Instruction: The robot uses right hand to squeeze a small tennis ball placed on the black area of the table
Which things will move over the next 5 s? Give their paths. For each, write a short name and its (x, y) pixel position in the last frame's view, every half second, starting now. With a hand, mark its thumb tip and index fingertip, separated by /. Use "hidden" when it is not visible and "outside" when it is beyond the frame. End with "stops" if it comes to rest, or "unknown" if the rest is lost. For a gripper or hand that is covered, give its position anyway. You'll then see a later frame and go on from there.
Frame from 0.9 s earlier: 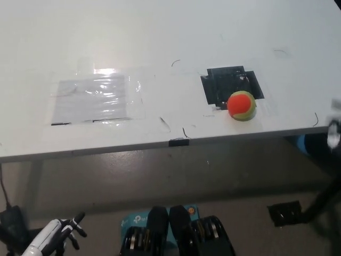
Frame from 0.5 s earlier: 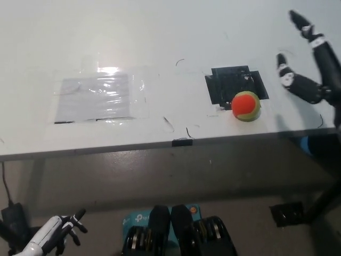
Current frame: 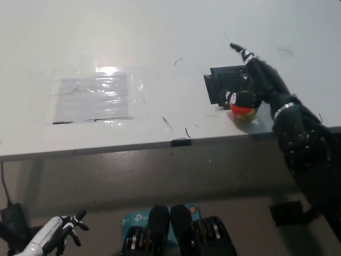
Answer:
orange and yellow tennis ball: (244, 106) (244, 105) (244, 103) (238, 109) (253, 110) (284, 98) (298, 108) (311, 98) (311, 118) (296, 96) (264, 99)
left robot hand: (85, 211)/(88, 229) (87, 211)/(90, 230) (92, 205)/(94, 225) (94, 206)/(96, 223) (94, 210)/(95, 229) (93, 215)/(94, 234) (92, 216)/(94, 234) (91, 215)/(93, 233) (90, 213)/(93, 230) (90, 214)/(92, 232) (90, 214)/(92, 235)
right robot hand: (227, 95)/(231, 45) (226, 103)/(237, 72) (228, 104)/(240, 77) (221, 103)/(229, 95) (236, 98)/(241, 98) (273, 76)/(272, 85) (299, 83)/(297, 86) (327, 73)/(316, 81) (329, 93)/(319, 99) (306, 68)/(297, 72) (253, 82)/(256, 81)

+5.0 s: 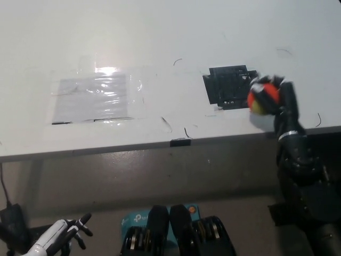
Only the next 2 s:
orange and yellow tennis ball: (264, 99) (239, 113) (243, 102) stops
right robot hand: (253, 82)/(256, 81) (218, 102)/(226, 101) (222, 103)/(226, 90) (215, 109)/(226, 70) (206, 113)/(223, 66)

